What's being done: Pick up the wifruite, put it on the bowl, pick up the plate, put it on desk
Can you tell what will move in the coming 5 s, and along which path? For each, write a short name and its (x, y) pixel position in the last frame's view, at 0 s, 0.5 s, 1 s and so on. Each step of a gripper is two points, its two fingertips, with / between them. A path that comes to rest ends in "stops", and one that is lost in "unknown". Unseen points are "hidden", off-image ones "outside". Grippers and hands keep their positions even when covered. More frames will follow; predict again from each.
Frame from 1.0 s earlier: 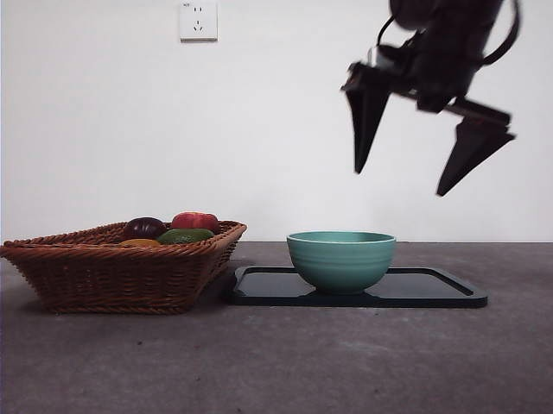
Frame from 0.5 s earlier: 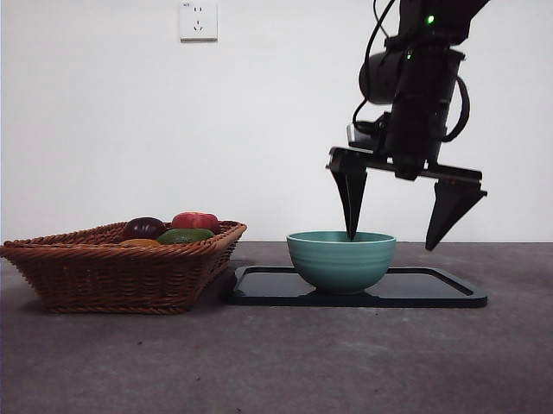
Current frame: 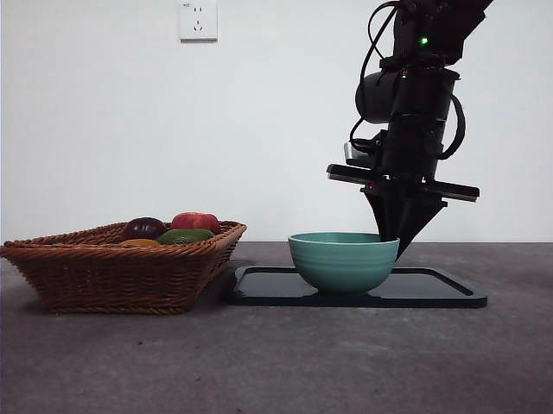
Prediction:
teal bowl: (344, 263) (373, 180) (384, 177) (365, 311) (366, 328) stops
black robot gripper: (389, 259)/(395, 260) (428, 166)/(435, 166) (445, 160)/(455, 158) (426, 302)/(435, 300) (419, 296)/(446, 300) (370, 175)/(479, 210) outside outside outside outside outside

